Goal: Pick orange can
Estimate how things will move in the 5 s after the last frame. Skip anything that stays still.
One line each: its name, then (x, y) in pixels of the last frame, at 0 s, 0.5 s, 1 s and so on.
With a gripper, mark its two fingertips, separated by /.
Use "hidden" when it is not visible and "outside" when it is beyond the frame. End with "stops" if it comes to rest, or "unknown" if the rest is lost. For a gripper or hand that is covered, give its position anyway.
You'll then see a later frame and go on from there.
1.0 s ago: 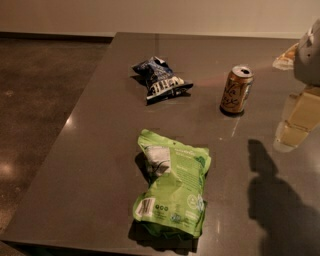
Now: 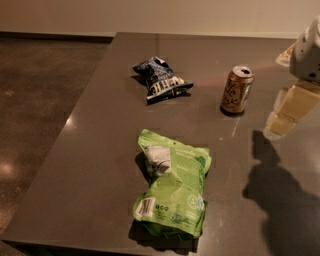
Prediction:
orange soda can: (237, 90) (237, 90) (237, 90) (237, 90) (237, 90) (237, 90) (236, 88) (234, 85) (233, 82) (229, 68) (226, 55)
robot gripper: (270, 135)/(278, 60) (259, 123)/(272, 66) (248, 112)/(266, 71) (238, 103)/(260, 74) (232, 101)/(253, 75) (225, 98)/(246, 75) (224, 93)/(241, 74) (225, 87)/(238, 73) (226, 81)/(235, 72) (223, 67)/(232, 57) (220, 53)/(229, 44)

